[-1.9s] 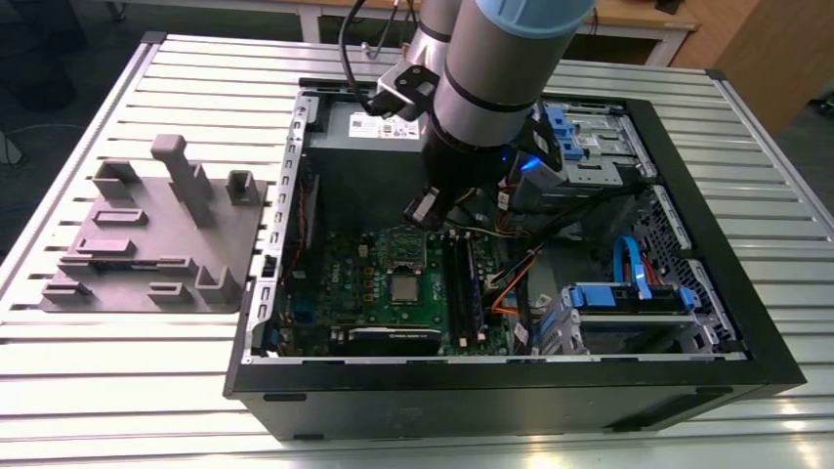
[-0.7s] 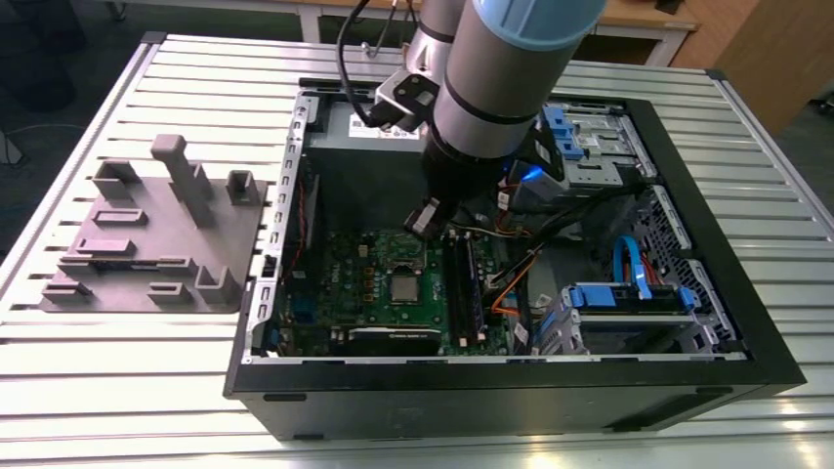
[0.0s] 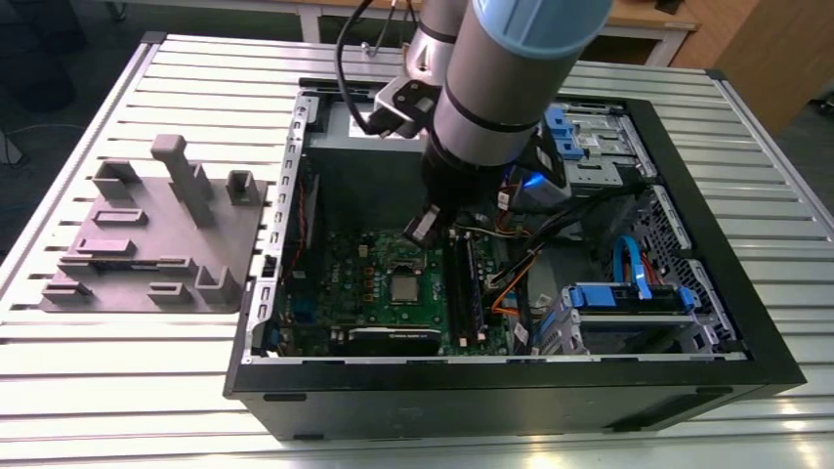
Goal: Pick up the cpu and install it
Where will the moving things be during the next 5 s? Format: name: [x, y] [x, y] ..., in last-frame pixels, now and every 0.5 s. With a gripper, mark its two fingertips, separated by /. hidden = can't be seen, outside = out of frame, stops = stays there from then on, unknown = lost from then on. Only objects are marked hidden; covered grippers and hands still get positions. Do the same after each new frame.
metal CPU socket load plate: [405, 255] [405, 277] [405, 289] stops
gripper: [435, 242]/[435, 242] [436, 245]/[435, 245] [436, 249]/[436, 249] [435, 252]/[435, 252] [428, 256]/[428, 256] [423, 260]/[423, 260] [421, 261]/[421, 261] [421, 261]/[421, 261] [421, 261]/[421, 261] [428, 261]/[427, 261] [437, 259]/[437, 259]

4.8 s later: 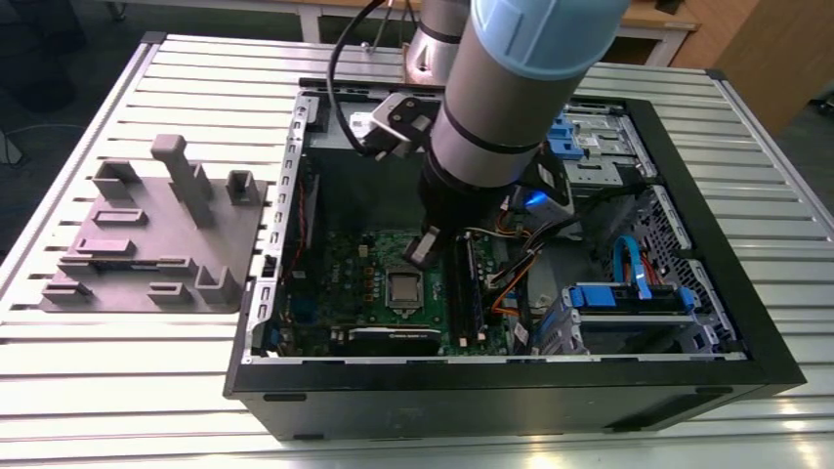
gripper: [433, 260]/[433, 260] [439, 254]/[439, 254] [442, 247]/[442, 247] [446, 241]/[446, 241] [449, 236]/[449, 236] [450, 232]/[450, 232] [447, 229]/[447, 229] [443, 230]/[443, 230] [442, 233]/[442, 233] stops

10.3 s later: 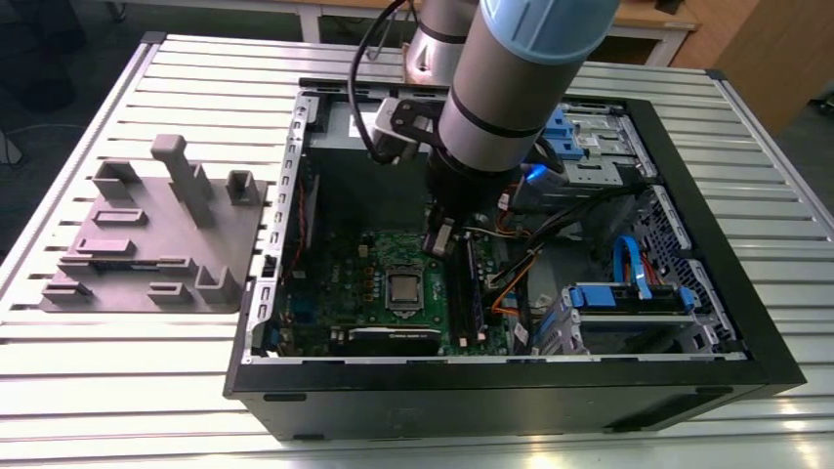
gripper: [436, 251]/[436, 251] [436, 252]/[436, 253] [437, 255]/[437, 255] [437, 256]/[437, 256] [437, 256]/[437, 256] [437, 256]/[437, 256] [437, 259]/[437, 259] [438, 262]/[437, 263] [438, 266]/[438, 266] stops

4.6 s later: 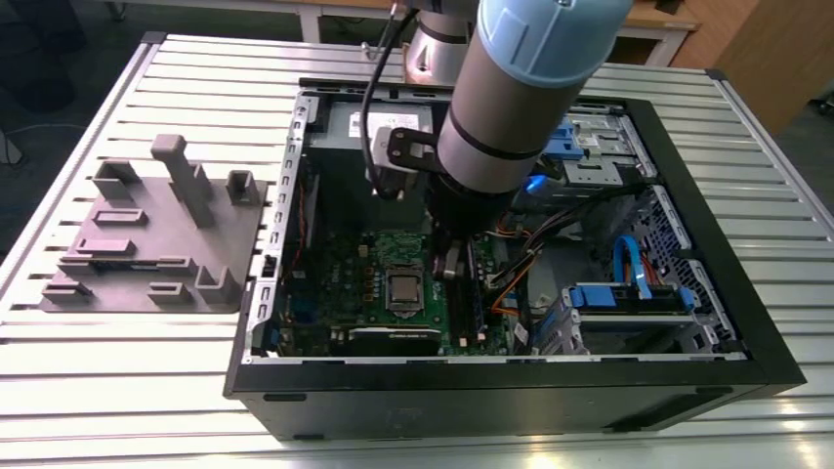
thin metal socket lever: [427, 268] [427, 271] [427, 272] [428, 275] [429, 278] [429, 280] [429, 281] [429, 283] stops
gripper: [438, 269]/[438, 270] [437, 273]/[437, 273] [437, 277]/[437, 277] [437, 281]/[437, 281] [436, 286]/[436, 286] [436, 289]/[436, 289] [435, 292]/[435, 292] [435, 295]/[435, 296] [435, 299]/[435, 299] [434, 303]/[434, 303] [434, 306]/[434, 306]

